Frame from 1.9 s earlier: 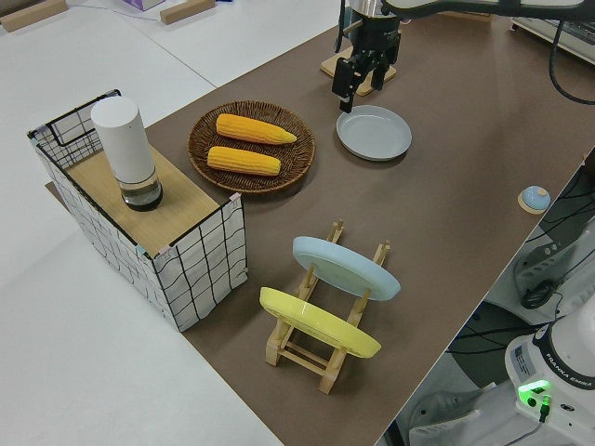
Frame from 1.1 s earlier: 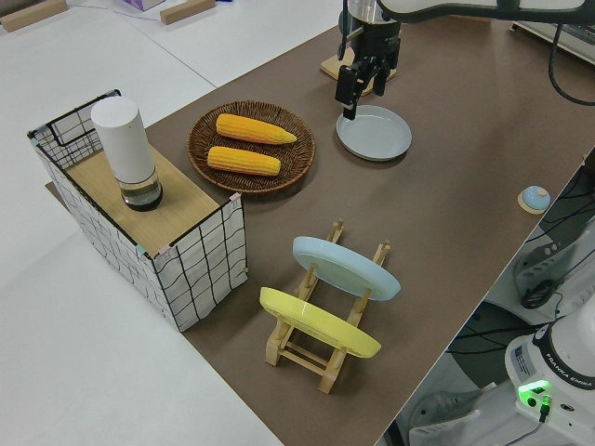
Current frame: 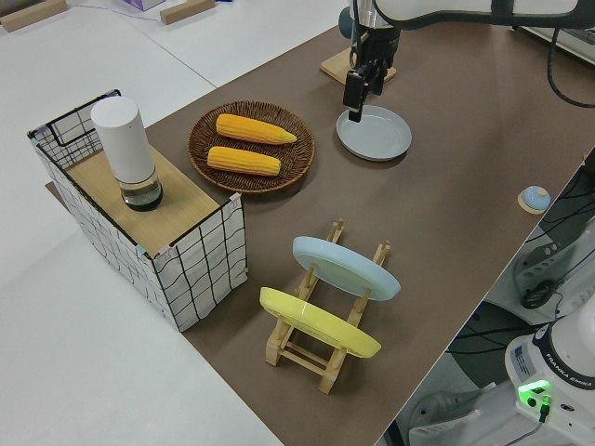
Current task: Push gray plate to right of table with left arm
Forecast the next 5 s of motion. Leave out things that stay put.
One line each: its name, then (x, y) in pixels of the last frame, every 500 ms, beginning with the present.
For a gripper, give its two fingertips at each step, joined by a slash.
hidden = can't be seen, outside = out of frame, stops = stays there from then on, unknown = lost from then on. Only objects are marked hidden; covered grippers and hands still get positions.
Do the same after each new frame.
gray plate: (374, 133) (374, 133) (374, 133) (374, 133) (374, 133) (374, 133) (374, 133) (375, 134) (379, 134) (383, 132) (388, 129)
black robot gripper: (354, 121)/(376, 94) (356, 126)/(372, 98) (357, 131)/(369, 102) (362, 144)/(373, 115) (367, 158)/(377, 127) (371, 167)/(380, 137) (372, 169)/(381, 139) (373, 167)/(380, 146) (374, 161)/(377, 155) (379, 159)/(381, 152) (384, 156)/(386, 150)

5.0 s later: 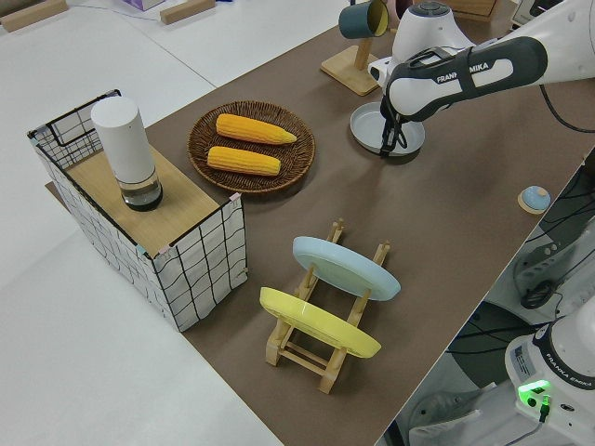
gray plate: (388, 129) (406, 119) (424, 109) (441, 99) (456, 90) (471, 81) (481, 76) (487, 75) stops
black robot gripper: (384, 156)/(386, 150) (404, 145)/(406, 139) (424, 134)/(426, 128) (443, 123)/(446, 118) (458, 114)/(461, 109) (473, 104)/(476, 99) (484, 100)/(487, 91) (490, 102)/(493, 84) (493, 102)/(496, 80) (494, 101)/(494, 78) (488, 95)/(490, 74)

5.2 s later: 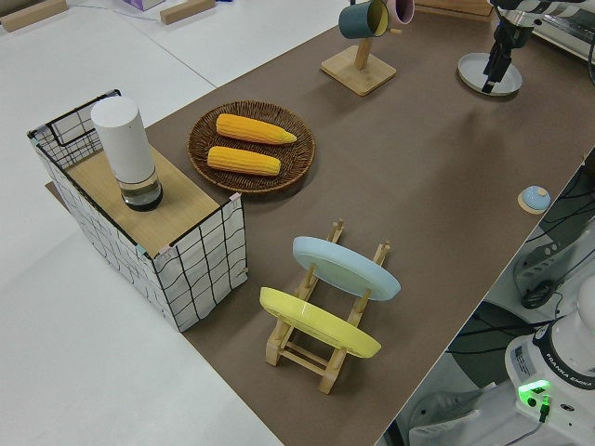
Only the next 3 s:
black robot gripper: (486, 92)/(488, 72) (458, 76)/(468, 59) (425, 68)/(442, 52) (384, 74)/(409, 56) (369, 84)/(397, 65) (376, 98)/(405, 78) (382, 111)/(413, 90)

